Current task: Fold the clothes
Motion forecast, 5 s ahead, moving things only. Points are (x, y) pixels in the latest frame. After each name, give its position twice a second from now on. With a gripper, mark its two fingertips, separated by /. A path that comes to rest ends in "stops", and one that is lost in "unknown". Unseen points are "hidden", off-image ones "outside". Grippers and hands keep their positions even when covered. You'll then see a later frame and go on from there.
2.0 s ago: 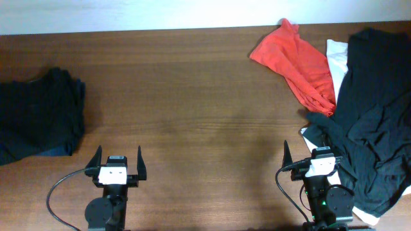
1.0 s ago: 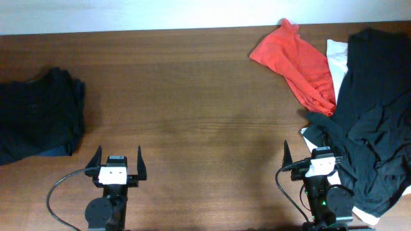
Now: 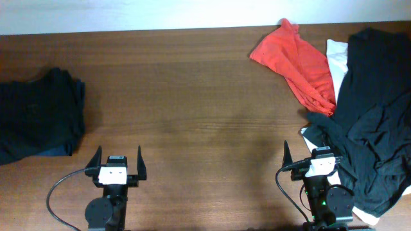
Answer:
dark T-shirt with white lettering: (372, 122) (372, 122) (372, 122) (372, 122) (372, 122) (372, 122) (370, 117) (352, 110) (308, 104) (263, 98) (264, 101)
robot's left gripper: (102, 147)/(138, 147) (106, 149)/(141, 150) (103, 131)/(139, 133) (112, 129)/(146, 131) (113, 133)/(146, 134) stops
robot's right gripper: (286, 142)/(321, 137) (288, 141)/(321, 138) (294, 125)/(329, 125) (300, 116)/(322, 116) (314, 116)/(322, 118) (313, 108)/(330, 111) (315, 120)/(316, 120) (346, 78)/(346, 78) (222, 73)/(222, 73) (189, 61)/(190, 61) (222, 74)/(222, 74)

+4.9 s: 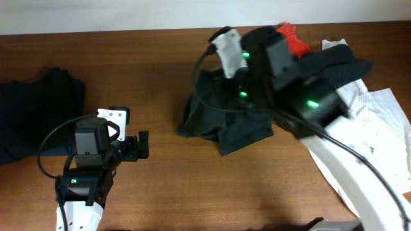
dark T-shirt with white lettering: (260, 99) (279, 106) (263, 104) (252, 109) (244, 108) (227, 94) (222, 89) (222, 89) (221, 90) (200, 100) (180, 110)
robot's left gripper: (113, 133)/(146, 134) (113, 133)/(146, 134) (113, 133)/(146, 134) (130, 129)/(160, 131) (178, 128)/(200, 135) (154, 97)/(154, 97) (126, 118)/(152, 111) (170, 126)/(191, 112) (175, 125)/(175, 125) (141, 145)/(141, 145) (105, 147)/(105, 147)
robot's right gripper: (206, 76)/(206, 75) (238, 61)/(238, 61) (160, 57)/(185, 42) (245, 83)/(280, 79) (278, 88)/(314, 91) (288, 87)/(326, 89) (289, 87)/(327, 89) (288, 87)/(325, 89) (287, 87)/(324, 89) (289, 89)/(326, 91) (275, 130)/(305, 133)

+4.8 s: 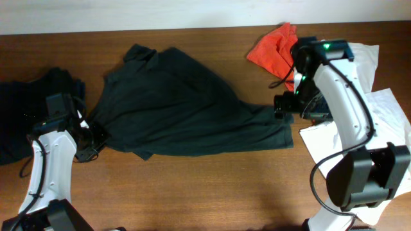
dark T-shirt with white lettering: (180, 110) (181, 109) (182, 108) (183, 108) (184, 108) (184, 108) (196, 100) (200, 90) (188, 70) (187, 31) (196, 59)
robot's left gripper: (105, 145)/(105, 145) (106, 148)/(106, 148) (106, 150)/(106, 150) (106, 150)/(106, 150) (106, 150)/(106, 150) (106, 150)/(106, 150) (105, 142)/(105, 142) (36, 51)/(36, 51) (35, 24)/(35, 24) outside (101, 77)/(101, 77)
robot's right gripper: (280, 121)/(314, 123) (265, 117)/(286, 120) (262, 108)/(263, 108) (276, 114)/(300, 121) (275, 131)/(294, 138) (284, 130)/(284, 130) (304, 102)/(304, 102) (368, 43)/(368, 43) (354, 20)/(354, 20) outside (324, 61)/(324, 61)

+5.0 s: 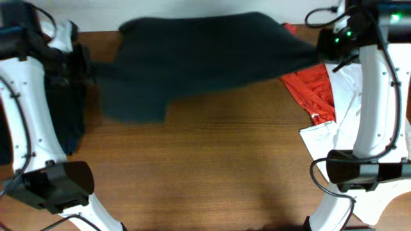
dark T-shirt with white lettering: (196, 58) (204, 84) (209, 104) (208, 114) (205, 103) (203, 97) (202, 95) stops
robot's left gripper: (97, 72)/(97, 72) (128, 143)/(128, 143) (122, 151)/(122, 151) (117, 178)/(117, 178) (106, 148)/(106, 148) (114, 119)/(114, 119) (121, 113)/(121, 113) (125, 126)/(138, 118) (151, 139)/(168, 139) (164, 148)/(164, 148) (164, 86)/(164, 86)
robot's right gripper: (327, 57)/(328, 57) (305, 136)/(305, 136) (314, 159)/(314, 160) (311, 172)/(311, 172) (305, 136)/(305, 136) (300, 101)/(300, 101) (297, 97)/(297, 97) (285, 109)/(303, 113) (283, 131)/(302, 136) stops

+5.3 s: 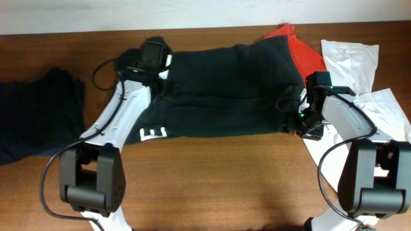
dark T-shirt with white lettering: (202, 92) (201, 92) (195, 97) (189, 101) (184, 104) (184, 104) (184, 104) (185, 107) (187, 111) (188, 116) (191, 126)
robot's left gripper: (152, 86)/(170, 89) (110, 130)/(128, 125) (103, 145)/(117, 139) (75, 162)/(91, 154) (93, 119)/(95, 118) (73, 130)/(74, 129) (73, 122)/(79, 119) (115, 131)/(120, 129) (120, 144)/(126, 142) (118, 157)/(120, 156) (111, 177)/(123, 170)
robot's right gripper: (283, 132)/(302, 137) (283, 135)/(302, 140) (284, 137)/(302, 142) (284, 137)/(302, 142) (284, 137)/(302, 142) (284, 139)/(303, 144) (284, 140)/(303, 145) (273, 130)/(287, 133) (277, 139)/(281, 139) (294, 151)/(295, 152) (293, 161)/(293, 161)

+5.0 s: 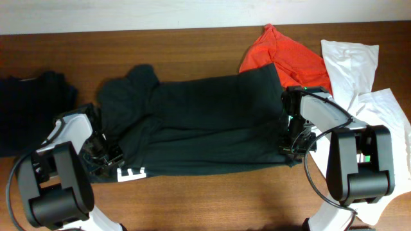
dark T-shirt with white lettering: (191, 126) (191, 126) (191, 126) (191, 126) (191, 126) (191, 126) (191, 129) (190, 140) (188, 146) (188, 141) (188, 134)
robot's left gripper: (111, 177)/(123, 170) (104, 123)/(127, 114) (109, 73)/(130, 67) (124, 81)/(124, 81) (126, 90)/(126, 90) (126, 90)/(126, 90) (122, 85)/(122, 85) (105, 121)/(105, 121) (101, 140)/(101, 140) (102, 103)/(102, 103) (99, 101)/(99, 101)
robot's right gripper: (293, 161)/(293, 161) (293, 108)/(309, 111) (292, 82)/(316, 85) (289, 75)/(311, 76) (262, 59)/(278, 58) (268, 65)/(271, 64) (285, 71)/(285, 71) (292, 104)/(292, 104) (297, 128)/(297, 128) (295, 107)/(296, 107) (300, 98)/(300, 98)

